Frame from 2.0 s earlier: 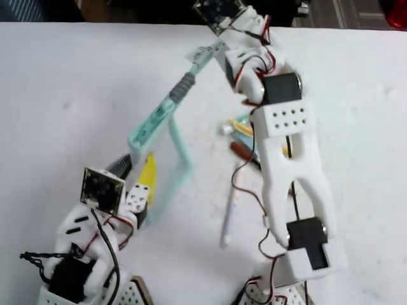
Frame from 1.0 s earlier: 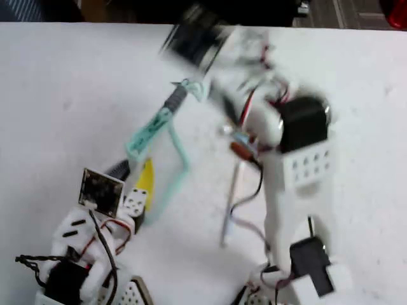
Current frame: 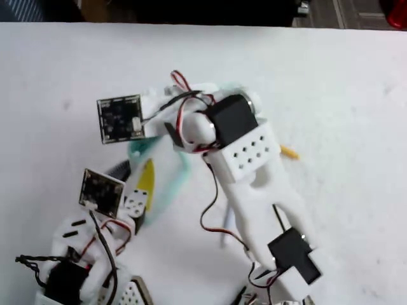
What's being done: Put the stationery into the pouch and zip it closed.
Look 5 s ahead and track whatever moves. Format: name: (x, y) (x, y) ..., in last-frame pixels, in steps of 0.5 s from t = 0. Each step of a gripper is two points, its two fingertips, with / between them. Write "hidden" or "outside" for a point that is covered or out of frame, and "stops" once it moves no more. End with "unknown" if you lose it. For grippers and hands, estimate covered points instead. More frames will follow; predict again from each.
teal-edged mesh zipper pouch: (160, 158) (158, 155) (159, 155) (158, 159) (159, 162) (160, 165) (182, 188) (164, 160) (159, 147) (160, 144) (161, 139)
left gripper: (142, 155)/(151, 158) (143, 155)/(152, 159) (140, 156)/(157, 160) (135, 157)/(154, 158) (137, 157)/(154, 159) (138, 158)/(155, 159) (154, 164)/(183, 178) (152, 156)/(162, 160) (146, 144)/(155, 147) (148, 146)/(156, 149) (149, 147)/(157, 150)
right gripper: (166, 121)/(166, 107) (166, 123)/(166, 114) (167, 126)/(168, 120) (164, 130)/(165, 124) (165, 135)/(165, 128) (165, 139)/(166, 133) (165, 137)/(167, 131) (160, 139)/(162, 132) (162, 125)/(164, 119) (173, 109)/(176, 104) (184, 94)/(188, 89)

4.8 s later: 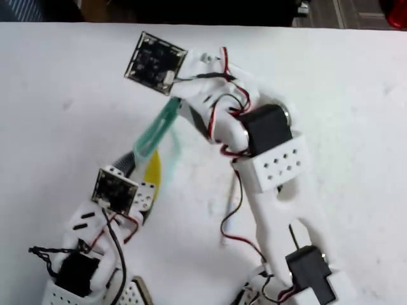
pastel pink and blue pen: (233, 203) (233, 203) (233, 203) (233, 203) (233, 203) (233, 203) (233, 203) (233, 207) (245, 156) (208, 102) (184, 96)
left gripper: (148, 146)/(156, 149) (150, 148)/(159, 151) (150, 148)/(159, 151) (150, 148)/(159, 152) (149, 148)/(158, 152) (147, 147)/(156, 151) (145, 146)/(155, 149) (147, 151)/(168, 159) (147, 152)/(172, 162) stops
right gripper: (180, 99)/(184, 94) (191, 86)/(195, 81) (193, 91)/(202, 81) (225, 116)/(239, 105) (241, 138)/(260, 127) (235, 153)/(256, 145) (230, 168)/(251, 164) (232, 170)/(243, 167) (244, 127)/(254, 125) (213, 86)/(230, 82) (190, 84)/(209, 78)

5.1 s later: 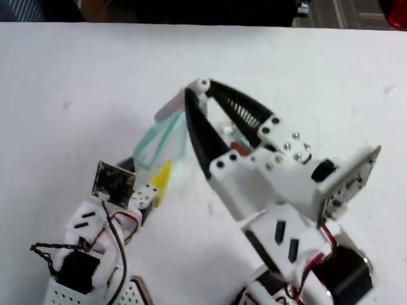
pastel pink and blue pen: (182, 100) (161, 122) (164, 145) (165, 150) stops
yellow pen: (263, 139) (263, 139) (263, 139) (263, 139) (263, 139) (266, 139) (271, 138) (277, 138) (275, 139) (280, 71) (261, 132)
right gripper: (188, 88)/(207, 83) (156, 114)/(178, 97) (186, 96)/(220, 77) (238, 109)/(266, 98) (249, 129)/(272, 117) (251, 139)/(272, 127) (259, 136)/(275, 127) (266, 134)/(279, 128) (265, 133)/(275, 128) (268, 74)/(283, 67) (248, 133)/(270, 121)

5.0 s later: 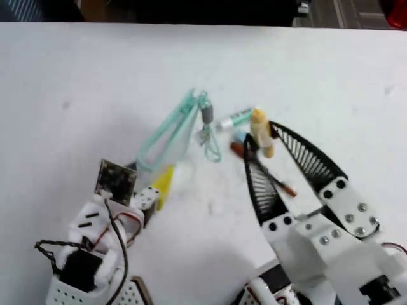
teal-edged mesh zipper pouch: (169, 139) (169, 139) (169, 139) (169, 139) (169, 139) (169, 139) (168, 138) (165, 137) (165, 137) (157, 138) (142, 136)
pastel pink and blue pen: (168, 151) (168, 151) (168, 151) (168, 151) (168, 151) (168, 151) hidden hidden (167, 153) (165, 159) (157, 163)
yellow pen: (261, 132) (262, 131) (263, 130) (257, 125) (250, 113) (177, 80) (164, 103) (155, 145) (162, 153) (161, 159) (154, 162)
left gripper: (150, 156)/(174, 165) (150, 156)/(174, 165) (150, 156)/(174, 165) (150, 156)/(174, 165) (150, 156)/(174, 165) (150, 156)/(174, 165) (150, 156)/(174, 165) (147, 155)/(172, 164) (146, 155)/(172, 163) (138, 153)/(164, 161) (123, 152)/(149, 154)
right gripper: (248, 133)/(270, 121) (247, 134)/(270, 125) (245, 136)/(270, 128) (239, 130)/(261, 122) (236, 111)/(250, 100) (164, 77)/(182, 73) (151, 95)/(169, 88) (134, 133)/(154, 109) (185, 101)/(218, 80) (228, 106)/(254, 90) (233, 125)/(250, 107)

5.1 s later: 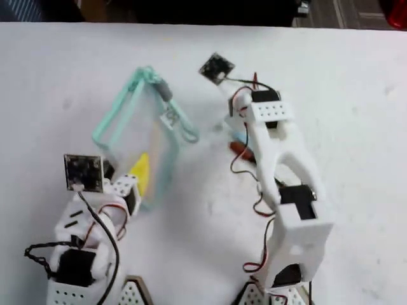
teal-edged mesh zipper pouch: (139, 135) (139, 135) (139, 135) (142, 135) (155, 134) (157, 134) (157, 134) (157, 134) (158, 136) (160, 137) (162, 139)
pastel pink and blue pen: (155, 164) (155, 164) (155, 164) (156, 162) (163, 155) hidden hidden hidden hidden hidden hidden
yellow pen: (153, 163) (153, 163) (153, 163) (154, 161) (160, 154) hidden hidden hidden hidden hidden hidden
green and white glue stick: (237, 119) hidden hidden hidden hidden hidden hidden (140, 111) (142, 109) (145, 108) (146, 107)
left gripper: (120, 151)/(146, 152) (120, 151)/(146, 152) (120, 151)/(146, 152) (123, 152)/(151, 154) (138, 154)/(172, 162) (141, 154)/(176, 164) stops
right gripper: (232, 128)/(247, 110) (228, 133)/(239, 112) (229, 131)/(239, 113) (233, 119)/(240, 105) (236, 74)/(247, 63) (205, 80)/(221, 68) (165, 100)/(186, 86) (126, 119)/(152, 104) (128, 113)/(152, 100) (130, 107)/(152, 96) (137, 105)/(159, 93)

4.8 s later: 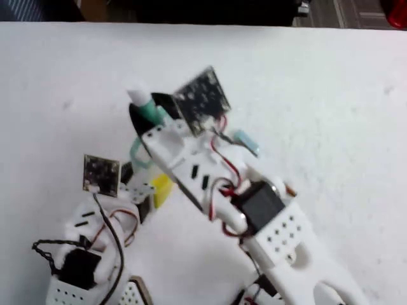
teal-edged mesh zipper pouch: (160, 138) (163, 141) (164, 141) (160, 137) (160, 137) (160, 137) (160, 137) (160, 137) (160, 137) (162, 137) (170, 139)
pastel pink and blue pen: hidden hidden hidden (168, 156) (168, 156) (168, 156) (168, 156) (168, 156) (168, 156) (168, 154) (170, 147)
yellow pen: hidden hidden hidden (165, 155) (165, 155) (165, 155) (165, 155) (165, 155) (165, 155) (166, 153) (167, 146)
green and white glue stick: (146, 107) hidden hidden (168, 140) (168, 140) (168, 140) (168, 140) (168, 140) (168, 140) (169, 139) (174, 136)
left gripper: (141, 154)/(177, 165) (142, 154)/(178, 166) (141, 154)/(174, 164) (137, 154)/(165, 160) (137, 154)/(165, 160) (137, 154)/(165, 160) (137, 154)/(165, 160) (137, 154)/(165, 160) (137, 154)/(166, 160) (140, 155)/(169, 162) (148, 156)/(181, 167)
right gripper: (131, 104)/(151, 93) (147, 106)/(170, 92) (178, 100)/(205, 83) (237, 107)/(263, 100) (243, 135)/(265, 127) (240, 149)/(260, 138) (243, 149)/(261, 138) (247, 149)/(262, 139) (250, 151)/(263, 142) (251, 149)/(264, 140) (255, 143)/(268, 135)

